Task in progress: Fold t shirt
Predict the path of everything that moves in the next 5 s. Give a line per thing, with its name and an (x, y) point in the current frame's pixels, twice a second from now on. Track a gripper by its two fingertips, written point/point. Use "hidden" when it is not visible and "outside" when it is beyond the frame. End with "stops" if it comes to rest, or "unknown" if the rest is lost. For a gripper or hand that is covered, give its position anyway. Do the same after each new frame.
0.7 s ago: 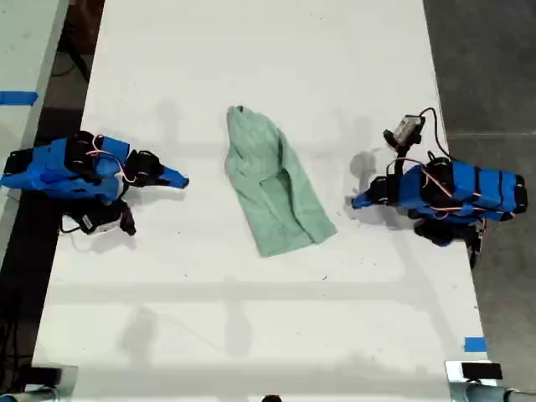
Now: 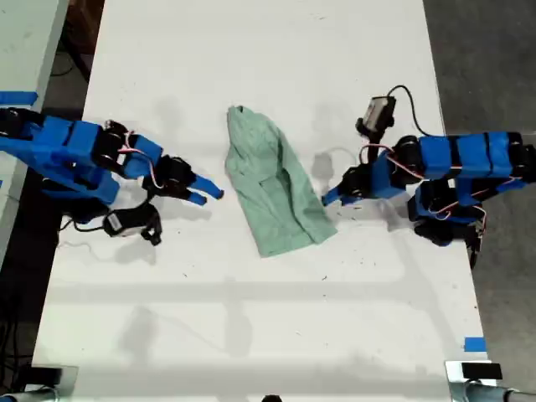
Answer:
green t-shirt: (275, 185) (275, 185) (274, 185) (269, 186) (267, 170) (266, 165) stops
robot's left gripper: (210, 202)/(218, 198) (263, 246)/(278, 244) (272, 251)/(274, 251) (256, 249)/(256, 249) (252, 225)/(253, 225) (235, 143)/(249, 138) (200, 115)/(202, 114) (181, 190)/(181, 190) (182, 204)/(185, 202) stops
robot's right gripper: (336, 198)/(347, 201) (325, 211)/(342, 212) (320, 220)/(339, 219) (302, 237)/(304, 236) (284, 204)/(286, 204) (292, 115)/(314, 120) (339, 120)/(343, 121) (349, 195)/(351, 195) (354, 209)/(356, 210) stops

